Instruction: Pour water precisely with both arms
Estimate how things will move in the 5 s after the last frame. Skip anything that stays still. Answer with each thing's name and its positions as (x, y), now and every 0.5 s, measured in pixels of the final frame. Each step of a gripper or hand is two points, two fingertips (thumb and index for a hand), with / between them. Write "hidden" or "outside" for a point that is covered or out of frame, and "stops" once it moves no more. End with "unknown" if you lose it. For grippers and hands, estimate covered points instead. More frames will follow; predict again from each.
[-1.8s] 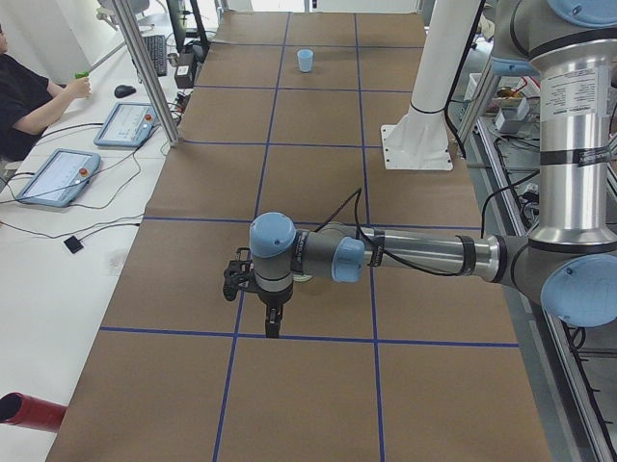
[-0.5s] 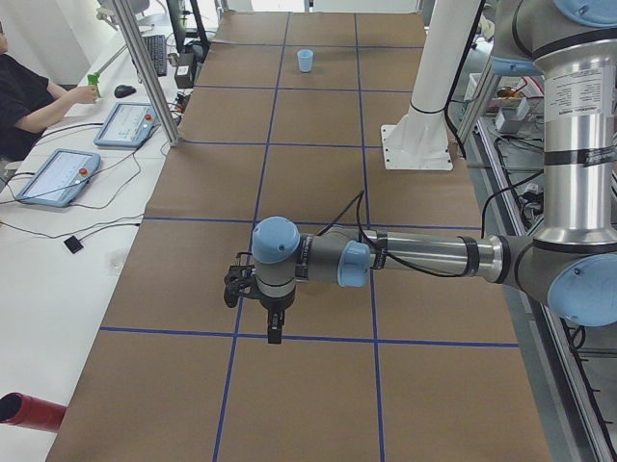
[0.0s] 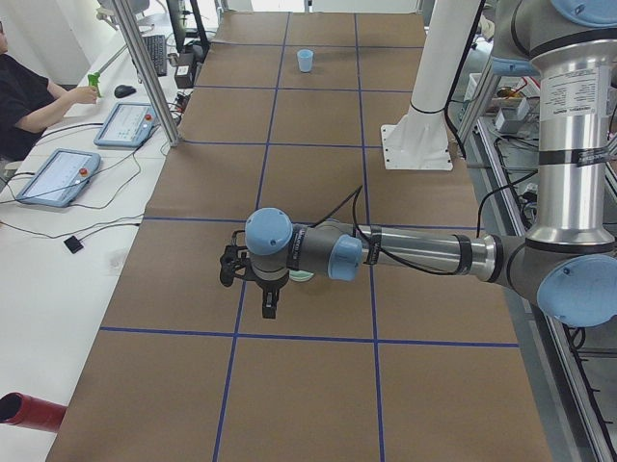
pale green bowl: (300, 269) (300, 269) (300, 269) (300, 269) (300, 269) (300, 269) hidden (243, 152) (251, 149) (265, 143) (279, 138)
hand in image on the left: (94, 88)/(98, 91) (93, 88)/(98, 91) (92, 88)/(97, 91) (92, 88)/(96, 91) (92, 88)/(96, 91) (89, 97)/(93, 100) (50, 103)/(54, 107) outside outside outside outside
robot's left gripper: (270, 308)/(274, 275) (272, 270)/(273, 241) (296, 278)/(295, 251) (295, 293)/(294, 267) (298, 288)/(298, 269) (303, 280)/(303, 278) (289, 262)/(288, 262) (249, 193)/(249, 193) (263, 144)/(263, 143) (276, 145)/(276, 144) (285, 145)/(285, 145)

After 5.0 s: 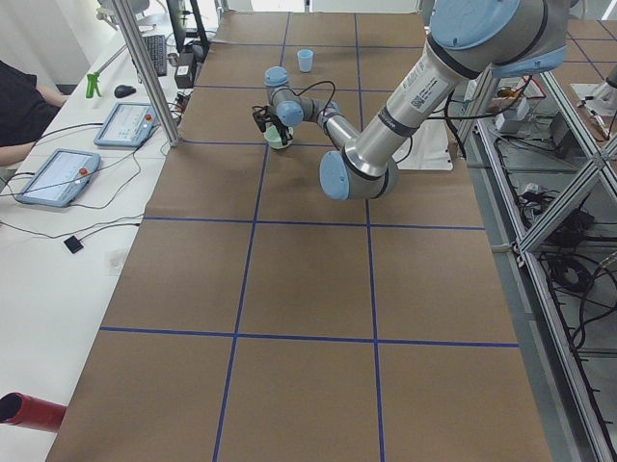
robot's left gripper: (285, 145)/(284, 145) (276, 144)/(270, 133) (258, 129)/(249, 112) (257, 129)/(248, 111) (264, 149)/(260, 131) (267, 162)/(264, 144) (267, 171)/(265, 153) (266, 175)/(265, 157) (266, 176)/(265, 158) (266, 179)/(265, 161) (264, 183)/(264, 165)
robot's right gripper: (308, 6)/outside (302, 3)/outside (291, 1)/outside (303, 24)/(307, 14) (313, 36)/(316, 27) (317, 49)/(320, 39) (318, 58)/(320, 47) (315, 62)/(317, 52) (312, 65)/(314, 54) (311, 66)/(312, 55) (306, 67)/(307, 55)

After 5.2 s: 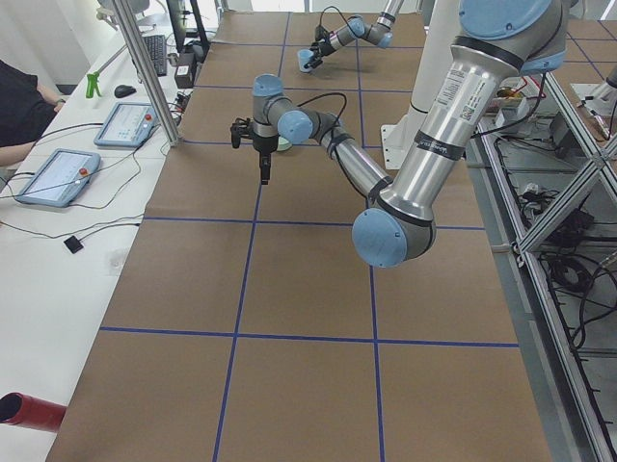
light blue cup: (305, 61) (299, 58) (293, 56) (287, 54) (281, 64) (275, 75) (271, 85) (275, 91) (280, 97) stops
robot's left gripper: (264, 184)/(264, 166) (264, 185)/(264, 167) (265, 185)/(264, 167) (264, 185)/(263, 167) (256, 192)/(257, 173) (250, 211)/(254, 192) (241, 230)/(249, 210) (238, 235)/(246, 214) (238, 238)/(246, 217) (238, 244)/(246, 223) (239, 249)/(246, 227)
robot's right gripper: (304, 68)/(305, 55) (301, 68)/(301, 56) (295, 67)/(295, 57) (285, 63)/(284, 55) (272, 66)/(270, 58) (265, 76)/(259, 66) (274, 97)/(266, 87) (280, 103)/(270, 92) (285, 108)/(275, 96) stops

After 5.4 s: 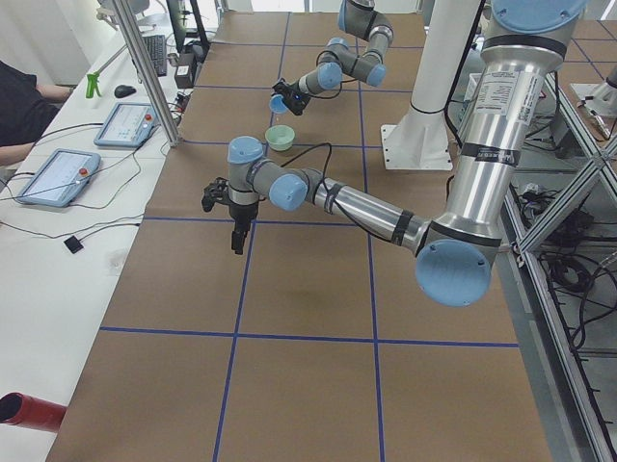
light blue cup: (279, 103) (279, 103) (280, 103) (280, 98) (278, 90) (276, 81) (282, 65) (289, 47) (296, 41) stops
robot's right gripper: (284, 107)/(273, 95) (284, 105)/(273, 94) (283, 105)/(273, 94) (285, 111)/(275, 98) (281, 115)/(272, 100) (279, 97)/(273, 83) (279, 76)/(277, 64) (289, 58)/(288, 48) (294, 50)/(293, 42) stops

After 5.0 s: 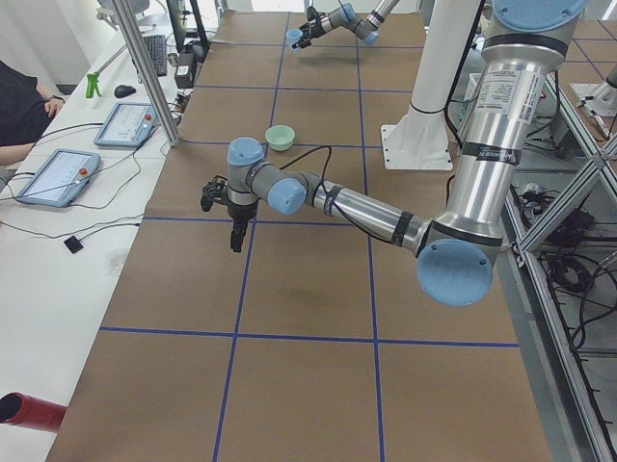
robot's left gripper: (237, 251)/(244, 229) (236, 250)/(243, 227) (236, 249)/(243, 227) (236, 249)/(243, 227) (236, 249)/(243, 227) (235, 248)/(243, 226) (235, 247)/(242, 225) (230, 234)/(237, 212) (238, 181)/(239, 158) (272, 146)/(268, 125) (288, 144)/(285, 126)
robot's right gripper: (292, 47)/(292, 39) (294, 51)/(294, 43) (295, 53)/(295, 45) (295, 55)/(295, 46) (297, 56)/(296, 44) (297, 50)/(296, 39) (292, 38)/(291, 28) (276, 12)/(275, 3) outside (286, 3)/outside (299, 6)/outside

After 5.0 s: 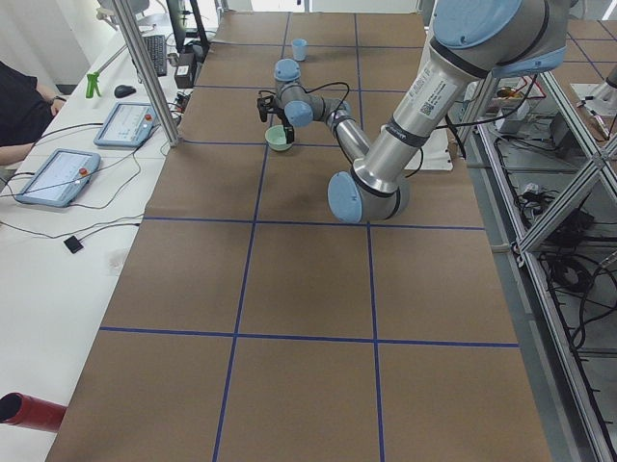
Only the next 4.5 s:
pale green bowl: (280, 138) (280, 138) (280, 138) (276, 135) (268, 130) (270, 153) (282, 197) (287, 223) (291, 241) (292, 244)
robot's left gripper: (288, 143)/(285, 125) (284, 149)/(281, 131) (283, 154)/(280, 139) (282, 151)/(282, 147) (272, 143)/(272, 143) (270, 162)/(270, 162) (280, 210)/(280, 210) (290, 242)/(290, 241) (290, 254)/(290, 253) (286, 256)/(289, 243)

